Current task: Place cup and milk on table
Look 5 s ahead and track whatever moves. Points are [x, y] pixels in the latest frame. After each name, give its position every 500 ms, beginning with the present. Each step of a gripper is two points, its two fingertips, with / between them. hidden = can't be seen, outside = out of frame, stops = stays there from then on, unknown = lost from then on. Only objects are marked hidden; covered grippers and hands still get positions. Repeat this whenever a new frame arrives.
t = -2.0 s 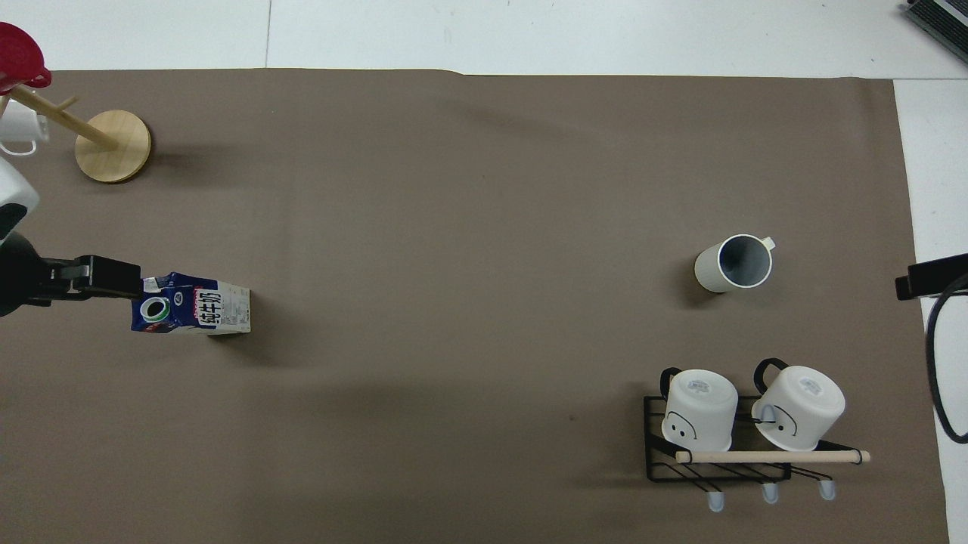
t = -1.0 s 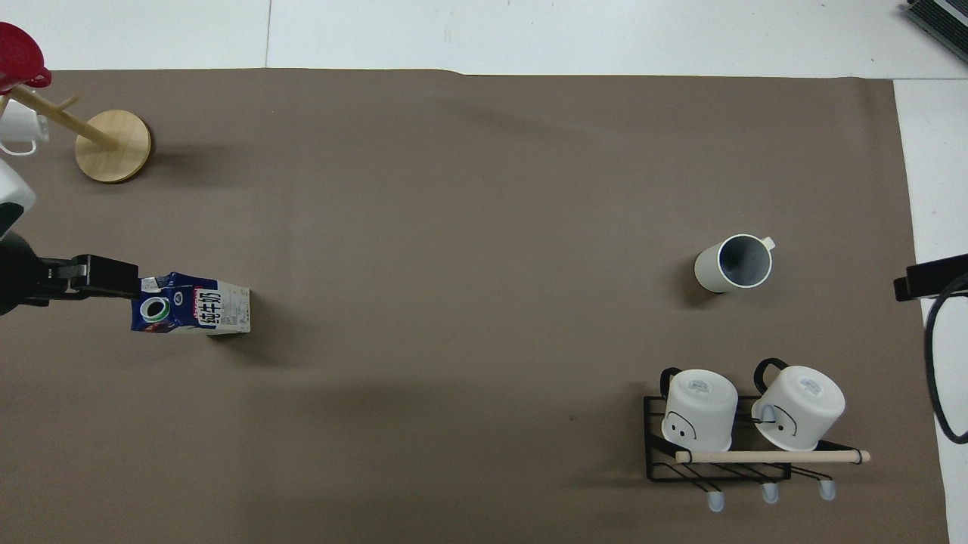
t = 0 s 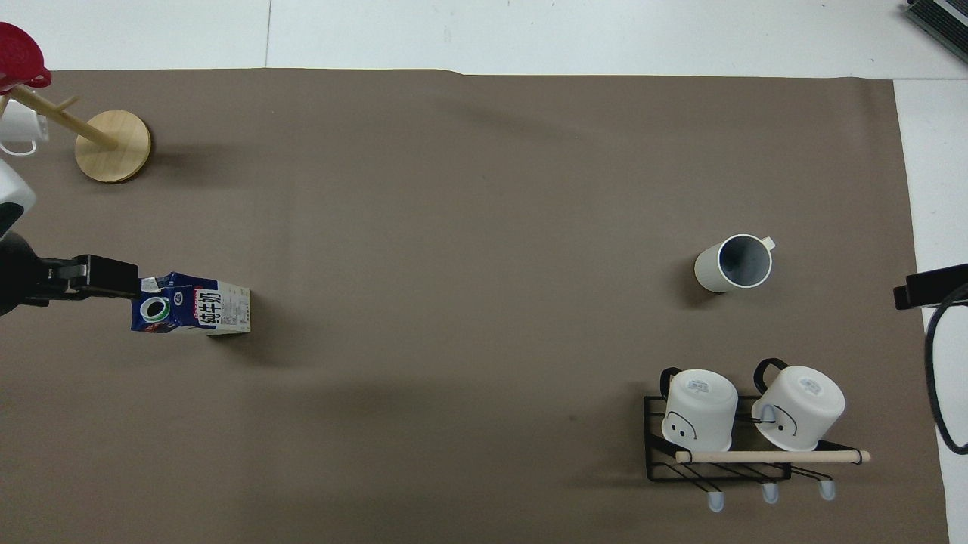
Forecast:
blue and white milk carton: [191, 305] [191, 305] [191, 305] [191, 305] [191, 305] [191, 305] [191, 305] [191, 305] [191, 305] [187, 299] [180, 289]
white cup with grey interior: [735, 263] [735, 263] [735, 263] [735, 263] [735, 263] [735, 263] [735, 263] [733, 262] [738, 251] [700, 252] hidden
robot's left gripper: [130, 287]/[42, 295] [130, 287]/[42, 295] [130, 287]/[42, 295] [134, 290]/[46, 297] [157, 312]/[74, 319] [170, 310]/[93, 317] [187, 302]/[116, 309] [190, 292]/[123, 298] [198, 297]/[138, 301] [188, 295]/[151, 297] [176, 282]/[139, 284]
robot's right gripper: outside/[904, 297] outside/[905, 295] outside/[893, 276] [882, 258]/[807, 263] [788, 258]/[727, 265] [752, 265]/[696, 269] [734, 266]/[687, 266] [707, 259]/[697, 259] [709, 246]/[706, 246] [692, 246]/[689, 245] [574, 258]/[571, 258]

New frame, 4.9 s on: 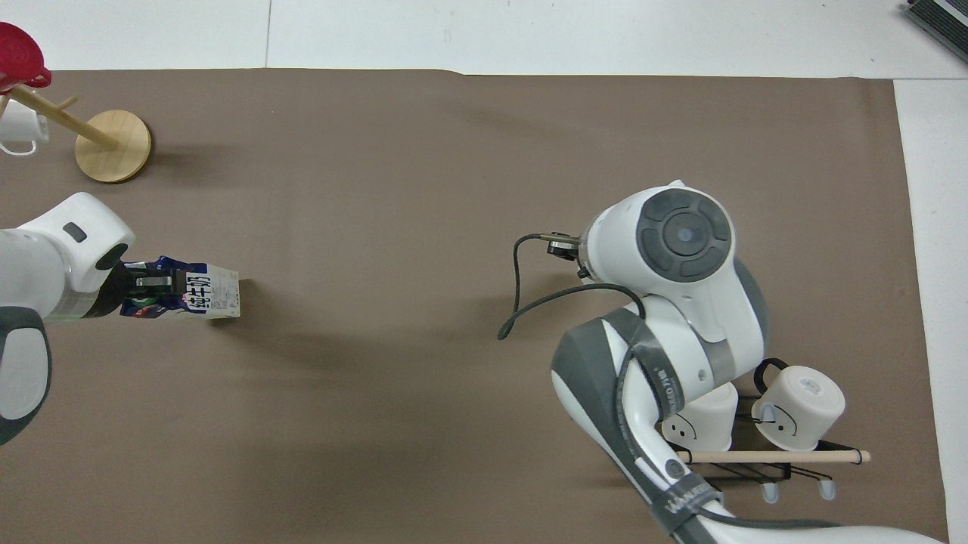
blue and white milk carton: [180, 289] [179, 288] [178, 287] [178, 287] [178, 287] [173, 284] [238, 296] [326, 311] [375, 308] [403, 306] [407, 302]
robot's left gripper: [177, 283]/[139, 285] [175, 281]/[138, 283] [175, 281]/[138, 283] [174, 281]/[137, 283] [174, 281]/[137, 283] [169, 277]/[131, 279] [205, 279]/[170, 281] [348, 311]/[314, 314] [401, 307]/[368, 310] [405, 304]/[373, 307] [409, 299]/[377, 301]
robot's right gripper: [586, 256]/[584, 255] [516, 277]/[514, 276] [476, 285]/[473, 284] [462, 290]/[460, 289] [466, 293]/[462, 291] [486, 287]/[449, 276] [563, 266]/[500, 252] [662, 259]/[592, 252] [788, 246]/[712, 240] [867, 267]/[789, 261] [925, 273]/[848, 262]

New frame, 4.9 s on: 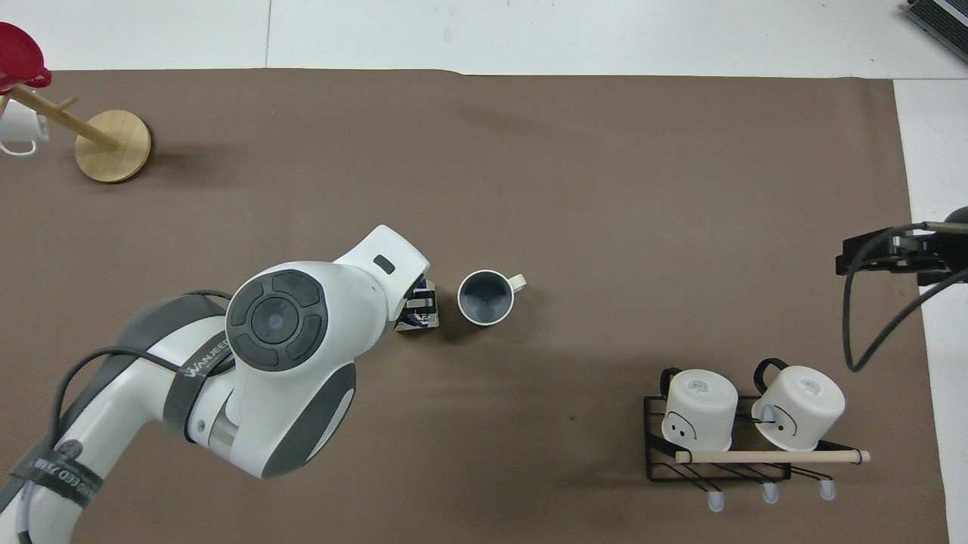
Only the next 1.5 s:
robot's left gripper: [409, 299]/[378, 302] [419, 297]/[365, 302] [413, 303]/[347, 312] [263, 305]/[179, 305]
robot's right gripper: [919, 275]/[842, 265] outside/[903, 268] outside/[901, 272] outside/[889, 275]

